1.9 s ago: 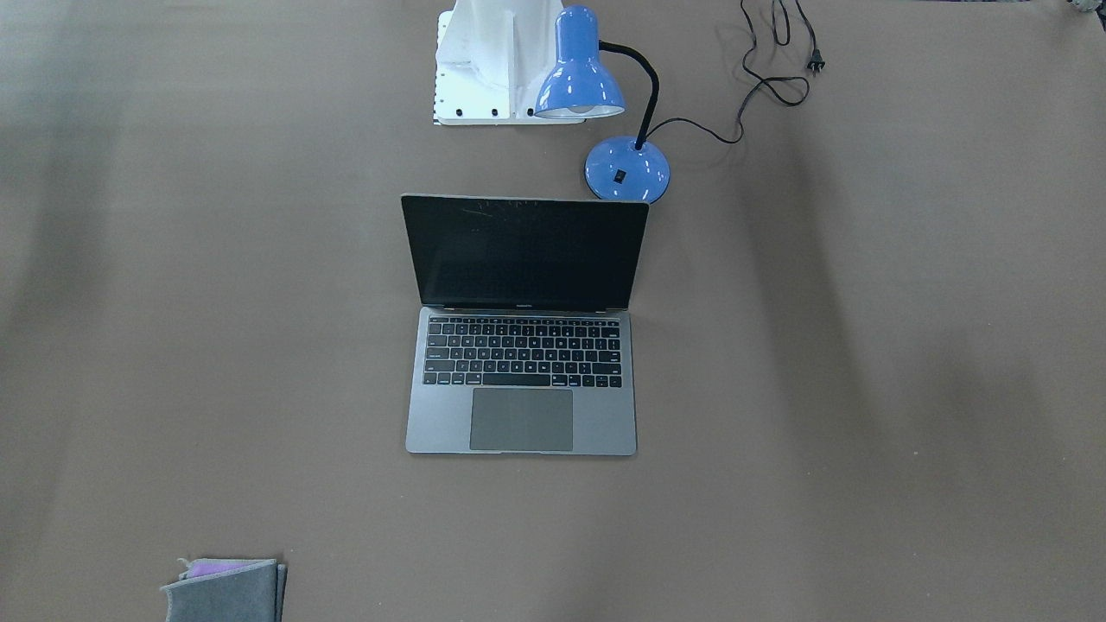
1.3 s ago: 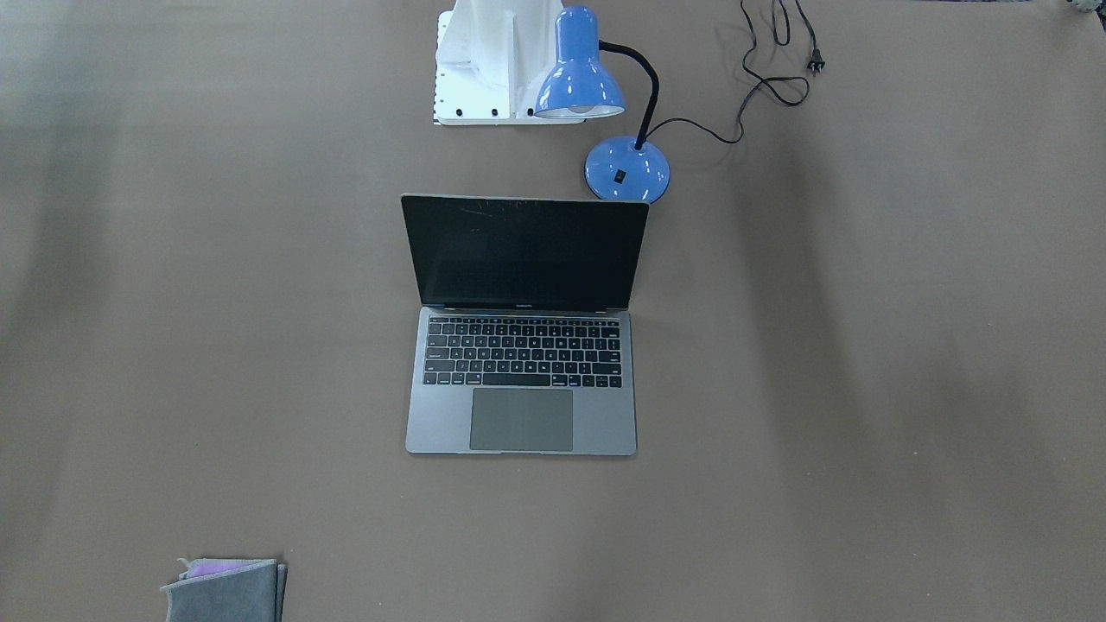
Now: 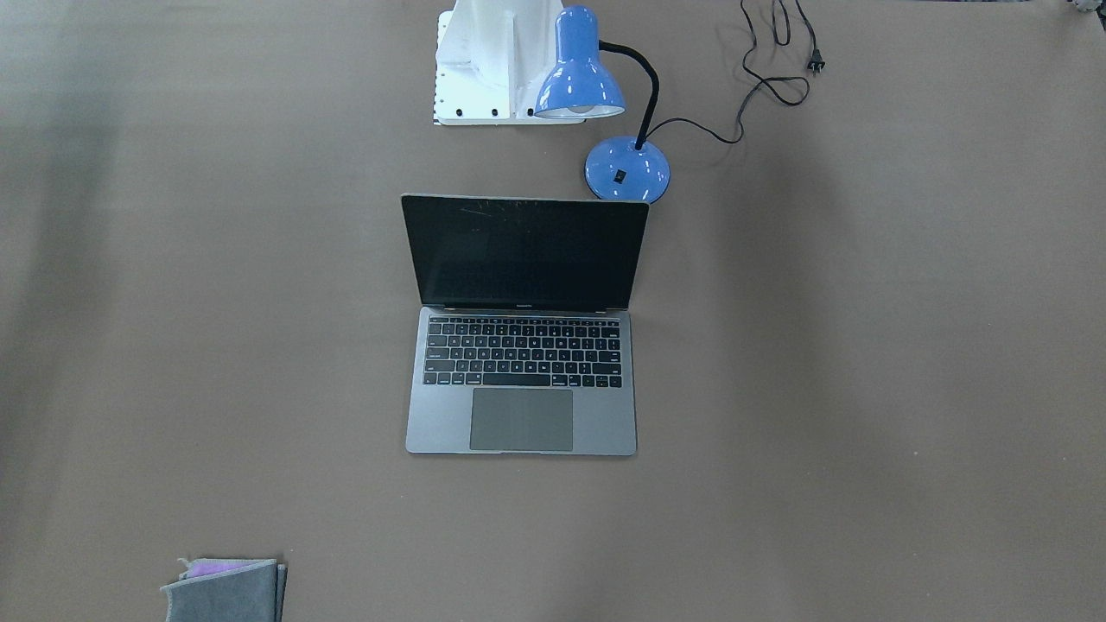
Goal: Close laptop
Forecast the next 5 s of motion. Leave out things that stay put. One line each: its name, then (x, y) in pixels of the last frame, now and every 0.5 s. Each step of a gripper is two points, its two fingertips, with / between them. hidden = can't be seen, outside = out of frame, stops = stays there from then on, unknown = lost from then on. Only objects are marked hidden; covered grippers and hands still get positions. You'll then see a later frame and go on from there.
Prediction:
robot's left gripper: outside outside outside (1065, 248)/(1054, 242) (900, 232)/(900, 232) (791, 210)/(791, 210) (691, 212)/(691, 212) (627, 201)/(627, 201) (616, 197)/(616, 197) (614, 199)/(614, 199) (620, 211)/(620, 211)
robot's right gripper: outside outside outside (54, 233)/(53, 233) (171, 220)/(171, 220) (288, 203)/(288, 203) (360, 189)/(360, 189) (396, 188)/(396, 188) (413, 192)/(413, 192) (407, 199)/(407, 199) (407, 206)/(407, 206)

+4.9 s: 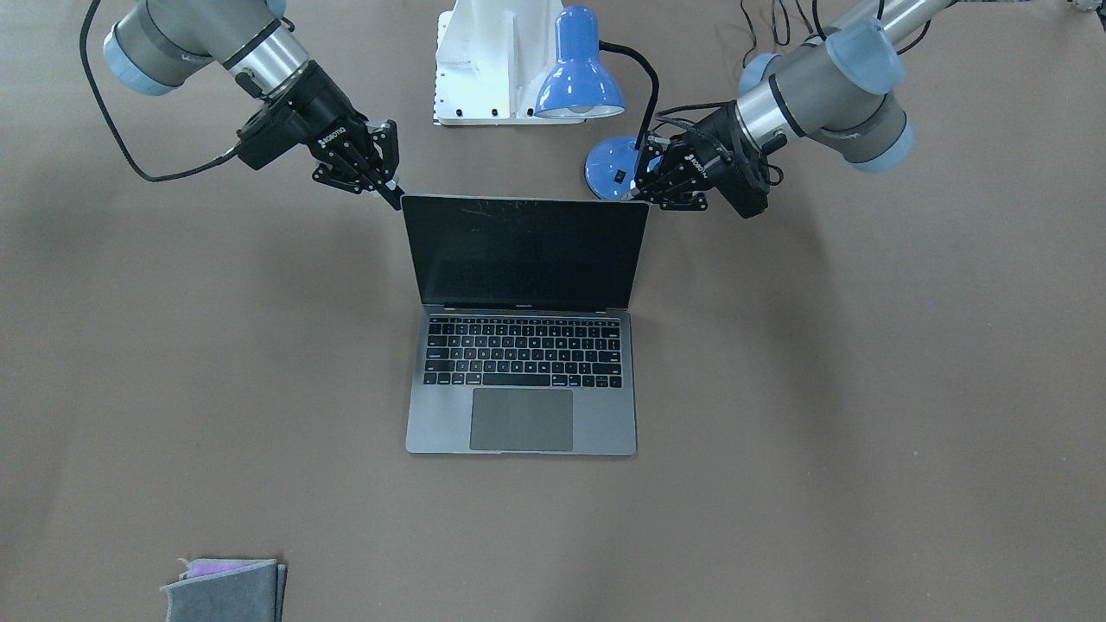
silver laptop: (524, 323) (524, 326) (523, 343) (522, 362) (522, 378) stops
robot's left gripper: (618, 207)/(618, 207) (626, 221)/(626, 221) (628, 236)/(628, 236) (626, 247)/(626, 247) (620, 282)/(620, 282) (629, 325)/(629, 325) (630, 360)/(630, 360) (635, 395)/(635, 395) (630, 418)/(630, 418) (639, 397)/(639, 397) (760, 358)/(730, 349)
robot's right gripper: (405, 205)/(405, 205) (411, 208)/(411, 208) (413, 223)/(413, 223) (409, 276)/(409, 276) (409, 318)/(409, 318) (410, 338)/(410, 338) (410, 356)/(410, 356) (409, 373)/(409, 373) (405, 398)/(405, 398) (395, 396)/(395, 396) (271, 395)/(260, 397)

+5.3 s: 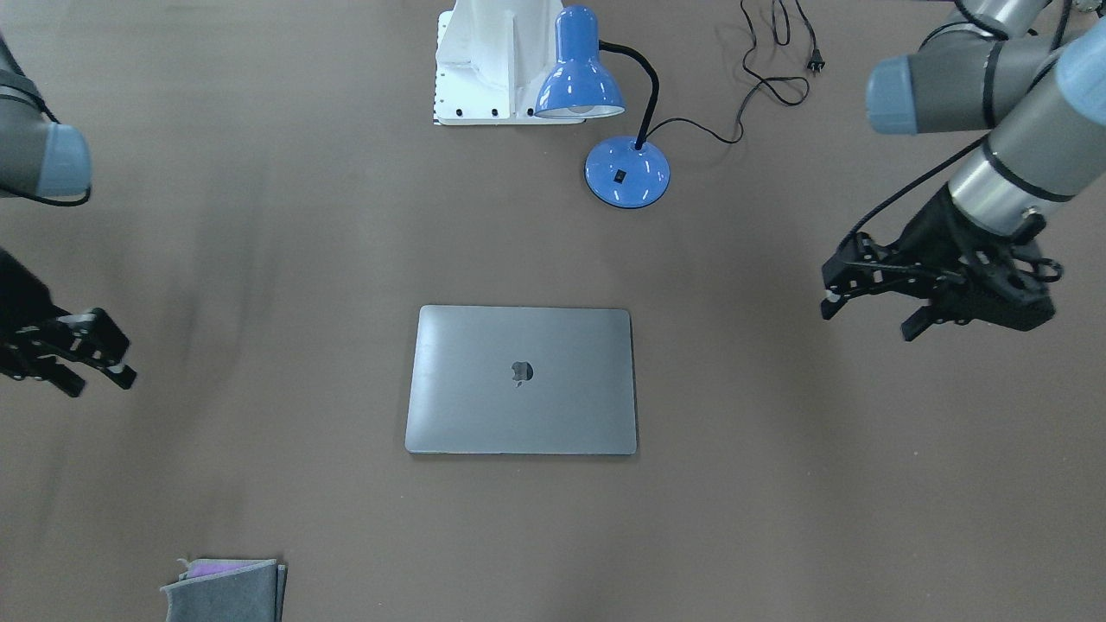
robot's left gripper: (895, 337)/(824, 317) outside/(1034, 268) outside outside stops
robot's right gripper: (143, 386)/(103, 393) outside outside outside outside outside outside outside outside outside outside

